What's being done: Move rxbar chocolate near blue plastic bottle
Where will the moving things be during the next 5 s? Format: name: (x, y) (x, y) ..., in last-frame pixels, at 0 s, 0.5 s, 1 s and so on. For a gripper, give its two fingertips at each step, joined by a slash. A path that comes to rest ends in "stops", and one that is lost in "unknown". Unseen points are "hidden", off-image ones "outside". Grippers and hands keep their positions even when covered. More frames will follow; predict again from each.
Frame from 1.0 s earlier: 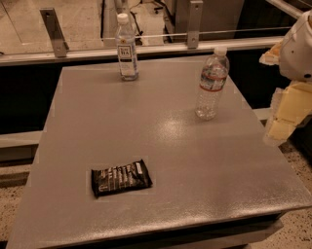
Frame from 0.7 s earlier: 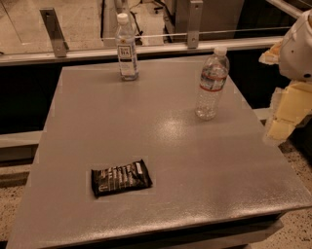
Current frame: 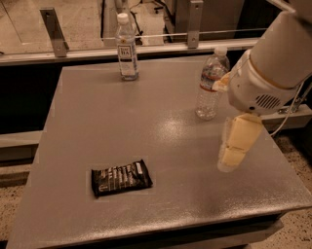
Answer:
black rxbar chocolate bar: (121, 178) (121, 178) (121, 178) (121, 179) (120, 181) (119, 183) (120, 184) (136, 164) (136, 161) (134, 137) (131, 118)
robot gripper with yellow fingers: (225, 168)/(214, 87) (188, 192)/(178, 108) (154, 207)/(149, 123) (130, 213)/(129, 135) (121, 206)/(122, 150) (113, 199)/(115, 165) (111, 196)/(113, 170) (126, 177)/(130, 150) (125, 174)/(129, 147) (125, 147)/(130, 125) (122, 126)/(128, 108)

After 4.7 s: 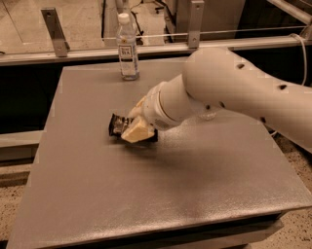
black rxbar chocolate bar: (133, 128) (131, 113) (128, 97) (127, 86) (129, 83) (131, 85) (134, 88) stops
robot gripper with yellow fingers: (124, 138)/(130, 117) (122, 121)/(127, 103) (119, 104)/(125, 88) (118, 91)/(124, 78) (119, 89)/(126, 75) (121, 89)/(128, 75) (121, 89)/(129, 76) (117, 98)/(133, 68) (113, 108)/(137, 59) (109, 118)/(140, 61) (100, 134)/(134, 71)

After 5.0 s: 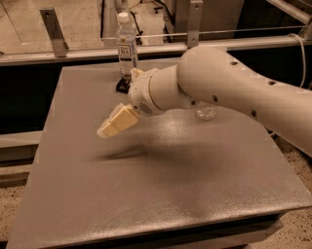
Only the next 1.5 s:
robot gripper with yellow fingers: (100, 134)/(134, 71) (122, 150)/(148, 78) (163, 158)/(184, 81) (196, 160)/(215, 81)

